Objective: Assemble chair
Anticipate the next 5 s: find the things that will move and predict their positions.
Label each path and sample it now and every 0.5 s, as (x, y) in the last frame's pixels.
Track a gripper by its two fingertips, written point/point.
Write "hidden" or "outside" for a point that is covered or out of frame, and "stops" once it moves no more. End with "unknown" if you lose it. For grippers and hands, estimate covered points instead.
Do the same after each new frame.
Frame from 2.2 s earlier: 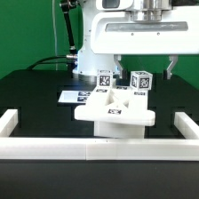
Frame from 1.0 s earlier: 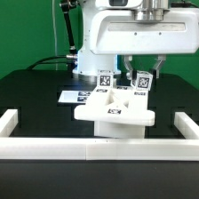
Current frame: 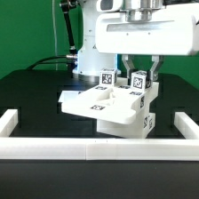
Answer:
white chair assembly: (116, 106) (117, 106) (117, 105) (117, 105) (117, 105) (118, 105) (118, 105) (124, 104) (127, 104) stops
white tagged cube nut: (140, 81) (142, 81) (143, 81) (143, 81) (143, 81) (145, 81) (144, 81) (146, 81) (147, 81) stops
gripper: (135, 78)/(149, 79) (133, 78)/(154, 80) (131, 78)/(165, 80) (129, 79)/(164, 80) (129, 80)/(160, 79) (137, 79)/(151, 79) (136, 79)/(152, 80) (139, 79)/(153, 81) (140, 79)/(156, 81) (133, 79)/(168, 80) (133, 79)/(166, 79)

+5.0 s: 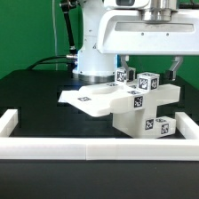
white chair assembly: (127, 104) (127, 104) (129, 104) (131, 104) (137, 103) (139, 103) (139, 103) (138, 103) (137, 104) (141, 103) (142, 102)
white tagged cube nut: (148, 81) (148, 81) (149, 82) (149, 82) (151, 82) (153, 82) (153, 82) (153, 82) (152, 82) (153, 82) (151, 83)
gripper: (133, 79)/(166, 79) (135, 80)/(161, 79) (141, 80)/(155, 80) (141, 79)/(157, 80) (144, 79)/(158, 80) (136, 79)/(167, 81) (135, 78)/(171, 79) (136, 78)/(166, 78) (142, 79)/(160, 79) (143, 79)/(158, 79) (144, 79)/(159, 80)

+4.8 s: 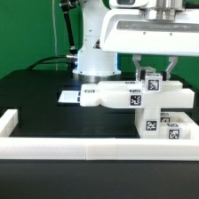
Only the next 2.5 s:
white chair assembly: (143, 103) (141, 102) (138, 101) stops
white tagged cube nut: (153, 83) (147, 83) (140, 82) (136, 82) stops
gripper: (145, 79)/(161, 80) (136, 78)/(150, 80) (128, 77)/(148, 80) (123, 76)/(157, 81) stops

